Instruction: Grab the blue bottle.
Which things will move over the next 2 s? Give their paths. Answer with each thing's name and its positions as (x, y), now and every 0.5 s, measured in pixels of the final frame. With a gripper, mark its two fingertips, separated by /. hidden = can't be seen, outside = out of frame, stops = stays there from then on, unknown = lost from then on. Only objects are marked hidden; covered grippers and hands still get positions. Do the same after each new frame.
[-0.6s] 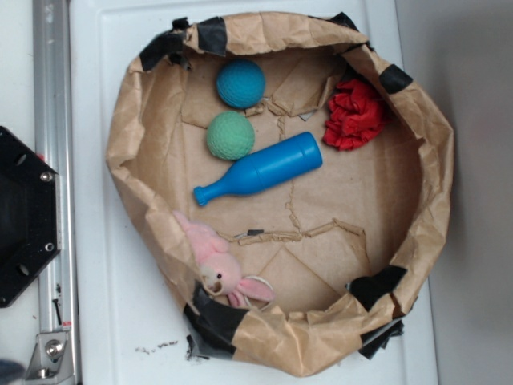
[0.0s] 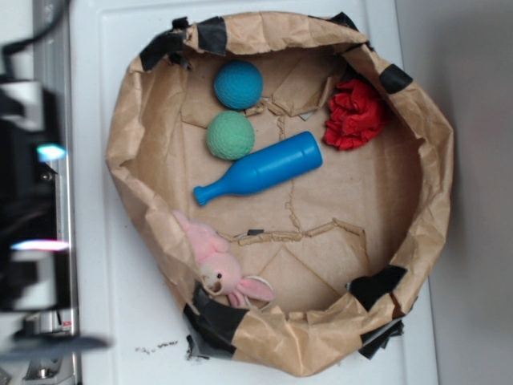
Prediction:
blue plastic bottle: (261, 168) (261, 168) (261, 178) (256, 164) (260, 158)
green ball: (230, 136) hidden hidden hidden (195, 191)
black robot gripper: outside (265, 135)/(284, 192) (277, 153)/(290, 190) (293, 141)/(296, 184) (300, 130)/(308, 176)

